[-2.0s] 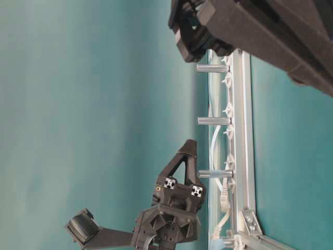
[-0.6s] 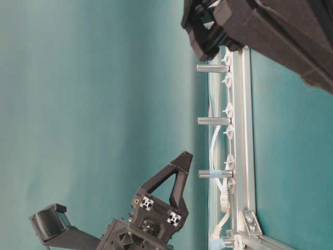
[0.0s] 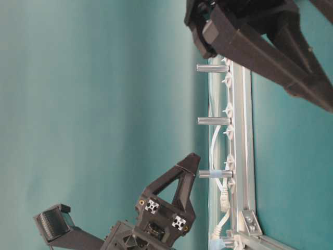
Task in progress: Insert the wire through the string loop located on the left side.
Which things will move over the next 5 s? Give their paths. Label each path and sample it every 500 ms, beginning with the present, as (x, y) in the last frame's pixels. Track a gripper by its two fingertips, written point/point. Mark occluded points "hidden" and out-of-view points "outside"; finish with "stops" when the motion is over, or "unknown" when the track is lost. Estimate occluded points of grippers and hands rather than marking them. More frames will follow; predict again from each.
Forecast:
left gripper: (194, 154)/(198, 156) (202, 156)/(206, 158) (204, 163)/(208, 166) (204, 175)/(209, 179) (204, 176)/(209, 179) (205, 176)/(210, 179) (206, 176)/(211, 180) (209, 179)/(214, 183) (209, 201)/(215, 205) (207, 230)/(213, 235) outside

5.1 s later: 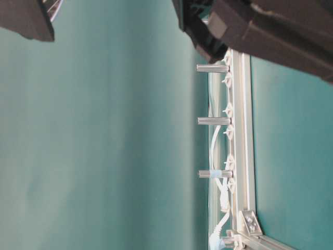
black USB cable: hidden hidden (326, 117) (325, 114) (324, 114) (323, 114) (323, 114) (323, 122) (324, 144) (326, 161) (327, 167)
right gripper: outside (332, 108)/(332, 115) (332, 110)/(326, 118) (330, 107)/(324, 115) (329, 107)/(323, 116) (329, 107)/(322, 116) (329, 107)/(322, 116) (329, 118)/(322, 127) (330, 145)/(323, 153) (332, 171)/(325, 177) (332, 195)/(328, 201)

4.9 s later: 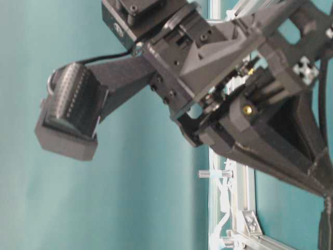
black USB cable: (326, 167) (328, 171) (326, 170) (325, 169) (326, 169) (326, 167) (326, 167) (326, 167) (327, 171) (330, 187) (330, 190)
right gripper: (332, 190)/(327, 196) (332, 219)/(331, 225) (332, 230)/(328, 236) (332, 243)/(328, 248) (332, 249)/(325, 249) (330, 249)/(323, 249) (330, 249)/(323, 249) (330, 249)/(323, 249) (331, 249)/(324, 249) (332, 249)/(328, 249) (332, 249)/(324, 249)

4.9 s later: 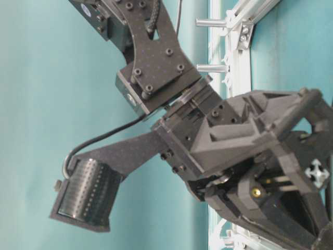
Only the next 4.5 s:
black USB cable: (329, 187) (332, 201) (331, 216) hidden hidden hidden hidden hidden hidden hidden
right gripper: (332, 249)/(327, 249) (332, 249)/(311, 243) (332, 249)/(312, 243) (332, 249)/(312, 243) (332, 249)/(312, 243) (332, 249)/(312, 243) (332, 249)/(312, 243) (332, 249)/(312, 243) (332, 249)/(299, 242) (332, 248)/(289, 242)

